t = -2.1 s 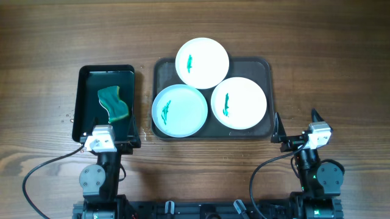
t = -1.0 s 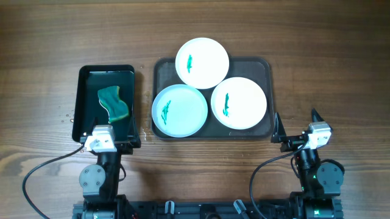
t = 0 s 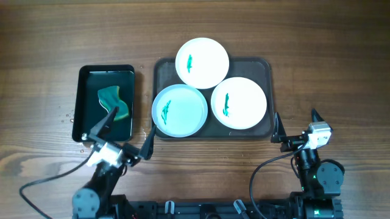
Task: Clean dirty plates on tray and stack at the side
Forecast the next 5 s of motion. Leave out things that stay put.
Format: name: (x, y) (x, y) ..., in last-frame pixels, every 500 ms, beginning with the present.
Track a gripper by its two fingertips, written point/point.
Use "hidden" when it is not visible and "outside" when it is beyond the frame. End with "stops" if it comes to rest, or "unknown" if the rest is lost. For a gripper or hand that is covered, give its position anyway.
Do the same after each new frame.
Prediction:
green and yellow sponge: (113, 104) (113, 104) (113, 104) (113, 104) (113, 104) (113, 105) (112, 106) (110, 105) (110, 101) (145, 90) (179, 102)
robot's left gripper: (116, 107)/(152, 124) (95, 81)/(131, 83) (99, 112)/(120, 91) (103, 109)/(120, 94) (108, 108)/(120, 99) (114, 103)/(114, 103) (105, 92)/(105, 92) (105, 103)/(105, 103) (109, 108)/(109, 108) (148, 81)/(148, 81) (187, 104)/(187, 104)
robot's right gripper: (278, 113)/(312, 109) (278, 113)/(311, 110) (278, 113)/(311, 110) (278, 113)/(311, 110) (278, 113)/(311, 110) (278, 113)/(311, 110) (278, 113)/(311, 110) (278, 113)/(311, 110) (279, 113)/(312, 109) (291, 110)/(333, 94) (241, 56)/(256, 49)

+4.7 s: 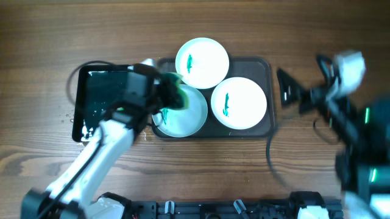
green and yellow sponge: (173, 92) (182, 108) (182, 108) (182, 108) (182, 108) (182, 108) (184, 108) (189, 109) (171, 111) (177, 105) (170, 110)
white plate: (239, 103) (239, 103) (239, 103) (239, 103) (245, 108) stops
robot's left gripper: (175, 88)/(176, 88) (178, 107)/(192, 100) (133, 93)/(144, 80) (124, 98)/(136, 83) (136, 98)/(148, 87) (159, 103)/(172, 94) (178, 110)/(189, 106) (187, 108)/(189, 108) (167, 111)/(167, 111) (177, 101)/(177, 101) (167, 108)/(167, 108)
robot's right gripper: (278, 64)/(314, 50) (221, 73)/(243, 68) (200, 92)/(217, 85) (192, 107)/(206, 103) (199, 105)/(211, 101) (200, 106)/(210, 102) (204, 105)/(208, 104) (204, 105)/(208, 104) (204, 105)/(208, 104) (204, 105)/(208, 104) (204, 104)/(205, 104)

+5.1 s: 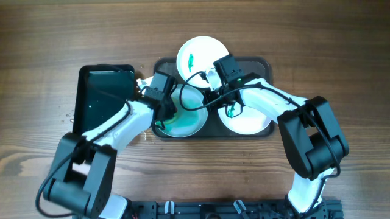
green and yellow sponge: (167, 111) (129, 97) (110, 95) (105, 97) stops
light blue plate: (180, 111) (192, 97) (192, 75) (189, 68) (200, 71) (262, 29) (303, 48) (303, 53) (303, 57) stops
robot's left gripper: (161, 108)/(161, 108) (123, 82)/(123, 82) (96, 90)/(96, 90) (94, 96)/(94, 95) stops
robot's right gripper: (205, 103)/(205, 103) (213, 83)/(214, 83) (201, 56)/(201, 56) (186, 46)/(186, 46) (186, 56)/(186, 56) (308, 18)/(308, 18) (327, 60)/(327, 60) (318, 52)/(332, 64) (225, 43)/(244, 40) (220, 58)/(235, 56) (215, 63)/(223, 61)

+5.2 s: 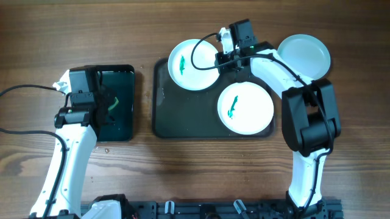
green and yellow sponge: (107, 97) (107, 97) (107, 97) (129, 91) (169, 79) (174, 80) (168, 87) (169, 88) (172, 86) (145, 78) (119, 84)
white plate: (194, 64) (192, 74) (190, 84) (188, 87) (187, 89) (185, 89) (184, 89) (184, 90) (184, 91) (188, 85) (195, 67)
robot's left gripper: (97, 95)/(97, 95) (97, 95)/(97, 95) (97, 95)/(97, 95) (106, 89)/(106, 89) (169, 77)/(169, 77) (186, 84)/(186, 84) (162, 89)/(162, 89) (181, 75)/(181, 75) (171, 85)/(171, 85) (152, 69)/(153, 69) (110, 87)/(110, 87)
robot's right gripper: (215, 64)/(221, 62) (212, 74)/(212, 74) (204, 73)/(213, 69) (207, 74)/(207, 74) (209, 84)/(209, 84) (208, 83)/(209, 83) (207, 83)/(207, 83) (206, 84)/(206, 84) (206, 83)/(206, 83) (208, 81)/(208, 81) (216, 43)/(216, 43)

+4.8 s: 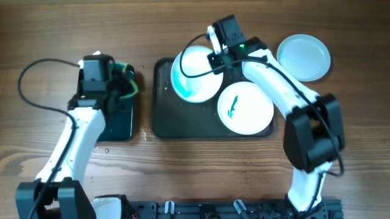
green and yellow sponge: (123, 81) (110, 90) stops
white plate: (197, 74) (191, 53) (191, 54) (189, 57) (257, 32) (288, 36) (308, 48) (306, 53) (304, 57) stops
robot's left gripper: (120, 80)/(120, 80) (104, 89)/(104, 89) stops
robot's right gripper: (218, 58)/(218, 58) (196, 32)/(196, 32) (184, 35)/(184, 35) (191, 35)/(191, 35) (283, 21)/(283, 21) (334, 46)/(334, 46) (333, 56)/(335, 57) (296, 61)/(314, 68) (251, 83)/(269, 76) (251, 96)/(265, 90) (254, 90)/(270, 83)

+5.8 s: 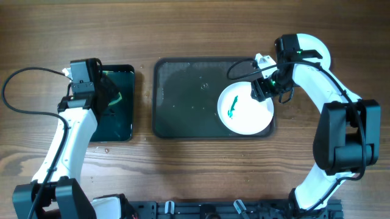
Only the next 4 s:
green and yellow sponge: (110, 90) (110, 90) (110, 90) (110, 90) (111, 87) (113, 84) (114, 83) (114, 83) (146, 76)
white plate: (246, 108) (242, 109) (239, 110) (235, 108) (227, 92) (222, 84) (219, 82) (218, 82) (199, 90)
robot's left gripper: (103, 89)/(103, 88) (103, 89)/(103, 88) (103, 89)/(103, 88) (103, 89)/(103, 88) (105, 86)/(105, 86) (109, 84)/(109, 84) (110, 83)/(110, 83) (111, 82)/(111, 82) (148, 75)/(149, 74)
robot's right gripper: (253, 96)/(267, 91) (252, 106)/(265, 103) (249, 116)/(268, 119) (248, 116)/(259, 122) (251, 99)/(251, 99) (246, 87)/(258, 90) (231, 66)/(243, 65) (236, 73)/(240, 72) (219, 86)/(219, 86)

